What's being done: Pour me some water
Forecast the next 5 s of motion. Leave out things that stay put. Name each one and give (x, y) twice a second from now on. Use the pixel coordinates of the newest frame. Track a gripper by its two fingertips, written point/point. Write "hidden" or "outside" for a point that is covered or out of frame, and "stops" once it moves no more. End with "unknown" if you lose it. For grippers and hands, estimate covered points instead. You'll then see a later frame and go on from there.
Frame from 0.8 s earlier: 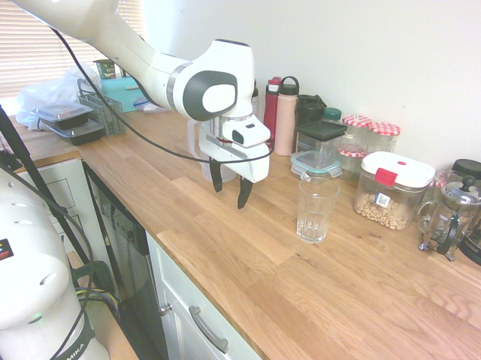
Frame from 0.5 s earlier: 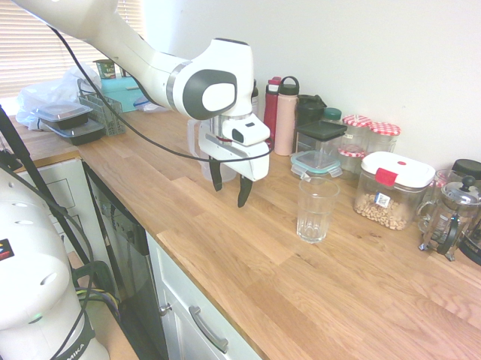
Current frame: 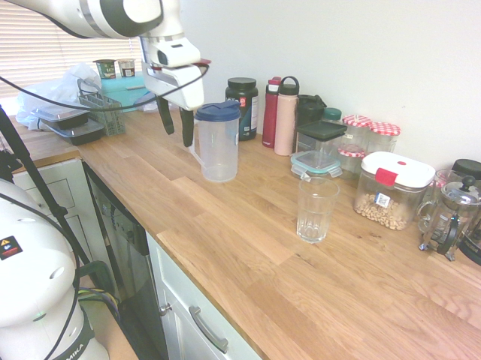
clear plastic pitcher with blue lid: (216, 140) (216, 140) (216, 140) (217, 140) (217, 139) (215, 136) (204, 126) (202, 124) (223, 155) (255, 194) (290, 212)
gripper: (190, 142)/(173, 131) (189, 133)/(173, 126) (208, 138)/(191, 131) (210, 139)/(194, 132) (207, 138)/(194, 132) (199, 134)/(197, 133) (187, 115)/(186, 115) (176, 110)/(174, 110) (214, 149)/(211, 148) (243, 186)/(239, 186) (311, 198)/(307, 198)

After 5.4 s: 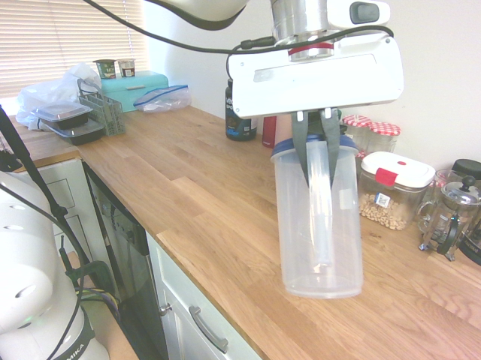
clear plastic pitcher with blue lid: (318, 215) (334, 208) (342, 214) (343, 218) (336, 214) (323, 203) (274, 177) (214, 151) (207, 136) (205, 129) (211, 135)
gripper: (326, 178)/(322, 178) (339, 166)/(335, 167) (347, 173)/(343, 173) (347, 176)/(343, 177) (335, 167)/(332, 167) (332, 164)/(329, 165) (286, 150)/(282, 150) (186, 126)/(183, 126) (175, 112)/(174, 112) (197, 130)/(196, 129) (203, 133)/(201, 133)

